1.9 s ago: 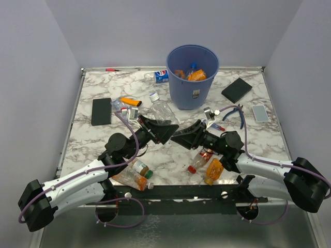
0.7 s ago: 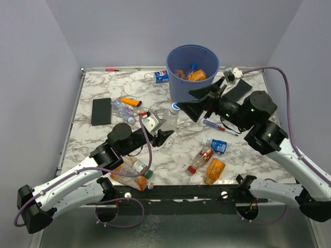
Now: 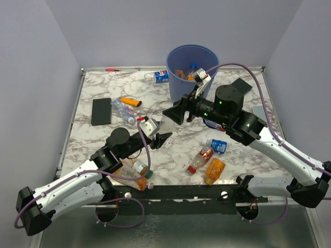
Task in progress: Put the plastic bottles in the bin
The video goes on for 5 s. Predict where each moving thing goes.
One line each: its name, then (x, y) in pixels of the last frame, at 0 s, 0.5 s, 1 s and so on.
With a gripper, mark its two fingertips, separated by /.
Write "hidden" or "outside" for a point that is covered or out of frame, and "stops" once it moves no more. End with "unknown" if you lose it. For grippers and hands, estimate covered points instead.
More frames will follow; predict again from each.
clear bottle with white and blue cap: (168, 122) (168, 123) (188, 80) (199, 66) (193, 66) (187, 67) (183, 65) (182, 63) (184, 70) (194, 83) (190, 80)
blue plastic bin: (192, 76) (192, 76) (192, 76) (192, 76) (191, 76) (184, 78) (180, 79) (180, 78) (180, 80) (186, 82) (183, 81)
robot's left gripper: (166, 123)/(172, 132) (166, 124)/(172, 133) (147, 115)/(164, 128) (137, 113)/(157, 123) (138, 113)/(157, 123) (139, 113)/(158, 123) (140, 114)/(159, 124) (141, 114)/(160, 124) (142, 114)/(160, 124) stops
robot's right gripper: (163, 111)/(172, 104) (165, 110)/(170, 107) (187, 67)/(194, 65) (208, 41)/(214, 42) (198, 48)/(204, 48) (190, 56)/(195, 56) (199, 34)/(204, 35) (186, 53)/(191, 53) (187, 59)/(192, 58) (194, 76)/(199, 75) (187, 74)/(192, 73)

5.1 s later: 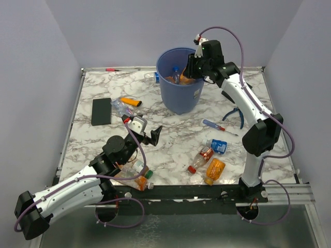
red-capped bottle with red label: (201, 160) (201, 160) (201, 160) (201, 160) (201, 160) (201, 160) (200, 157) (199, 152) (184, 142) (174, 140) (172, 138)
robot's left gripper: (144, 115)/(162, 126) (144, 115)/(162, 126) (144, 116)/(162, 126) (149, 115)/(168, 122) (170, 140)/(185, 150) (182, 157)/(194, 170) (187, 165)/(195, 175) (186, 161)/(191, 166) (170, 138)/(174, 145) (158, 135)/(157, 140) (158, 130)/(158, 135)
robot's right gripper: (185, 74)/(190, 73) (181, 72)/(197, 70) (207, 73)/(225, 72) (200, 112)/(213, 113) (209, 125)/(223, 129) (208, 131)/(223, 136) (207, 131)/(221, 136) (204, 130)/(218, 134) (198, 109)/(210, 105) (182, 135)/(189, 130) (170, 144)/(178, 137)

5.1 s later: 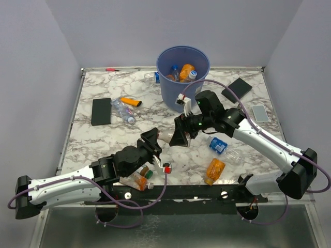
red-capped bottle with red label: (172, 138) (173, 135) (176, 120) (179, 106) (181, 98) (180, 102) (180, 104) stops
robot's left gripper: (158, 130)/(157, 136) (156, 128)/(157, 136) (147, 120)/(159, 137) (173, 120)/(188, 135) (181, 122)/(193, 136) (175, 115)/(188, 127) (181, 110)/(193, 121) (186, 113)/(196, 127) (186, 117)/(196, 132) (190, 119)/(198, 131) (189, 119)/(195, 127)
robot's right gripper: (170, 144)/(177, 137) (168, 140)/(172, 137) (172, 124)/(177, 119) (177, 102)/(180, 99) (176, 103)/(177, 98) (177, 109)/(177, 104) (177, 111)/(176, 106) (179, 111)/(178, 106) stops

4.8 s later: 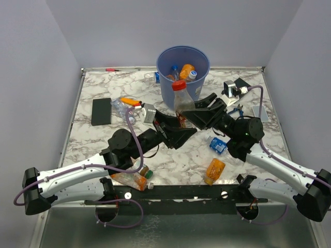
red-capped bottle with red label: (184, 105) (179, 104) (180, 108) (183, 110) (188, 97) (201, 60) (198, 63) (197, 72) (197, 71) (199, 73) (200, 73)
robot's left gripper: (189, 119)/(196, 127) (186, 118)/(193, 127) (185, 122)/(192, 131) (185, 124)/(192, 133) (175, 117)/(189, 132) (119, 113)/(142, 116) (114, 120)/(136, 122) (118, 121)/(140, 123) (119, 121)/(141, 124) (124, 122)/(145, 125) (168, 131)/(184, 141)
robot's right gripper: (181, 110)/(180, 105) (180, 114)/(179, 104) (182, 102)/(187, 88) (170, 97)/(181, 88) (179, 87)/(184, 83) (206, 33)/(215, 34) (199, 43)/(207, 43) (193, 58)/(201, 58) (188, 55)/(203, 56) (208, 64)/(222, 64) (212, 117)/(224, 121)

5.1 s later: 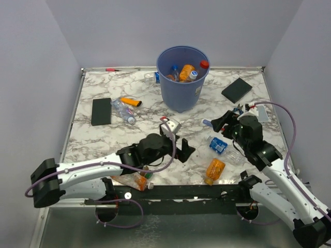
small orange bottle: (214, 171) (214, 171) (214, 171) (209, 165) (190, 146) (163, 119) (156, 111) (156, 112) (166, 117) (179, 123) (175, 127)
robot's left gripper: (180, 137)/(195, 148) (208, 163)/(219, 179) (211, 162)/(222, 177) (210, 161)/(219, 171) (173, 120)/(185, 123) (156, 112)/(162, 109) (154, 109)/(159, 105) (150, 109)/(159, 105) (133, 102)/(154, 111) (157, 118)/(164, 139) (164, 118)/(167, 139)
robot's right gripper: (213, 120)/(224, 125) (218, 119)/(230, 124) (222, 119)/(233, 124) (221, 119)/(233, 124) (207, 113)/(216, 112) (181, 119)/(186, 115) (164, 119)/(170, 114) (162, 120)/(164, 119) (187, 117)/(191, 115) (188, 131)/(193, 128) (179, 133)/(183, 130)

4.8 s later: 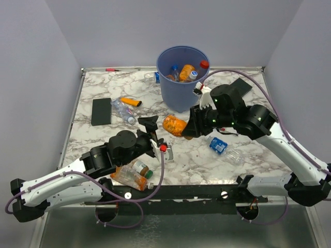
small orange bottle: (177, 127) (173, 129) (174, 132) (175, 136) (180, 132) (182, 131) (183, 129) (182, 92) (180, 54) (175, 61) (171, 67)
robot's left gripper: (159, 117)/(164, 138) (167, 121)/(169, 135) (168, 121)/(171, 135) (169, 129)/(175, 141) (177, 132)/(184, 140) (179, 130)/(186, 137) (177, 127)/(187, 137) (133, 112)/(152, 120) (105, 123)/(125, 122) (109, 123)/(130, 123) (111, 123)/(133, 124)
robot's right gripper: (183, 133)/(188, 131) (178, 133)/(182, 131) (175, 133)/(184, 128) (178, 119)/(190, 110) (183, 113)/(194, 103) (173, 115)/(182, 107) (174, 113)/(179, 109) (183, 64)/(190, 61) (177, 37)/(184, 37) (171, 52)/(178, 52) (167, 44)/(181, 44)

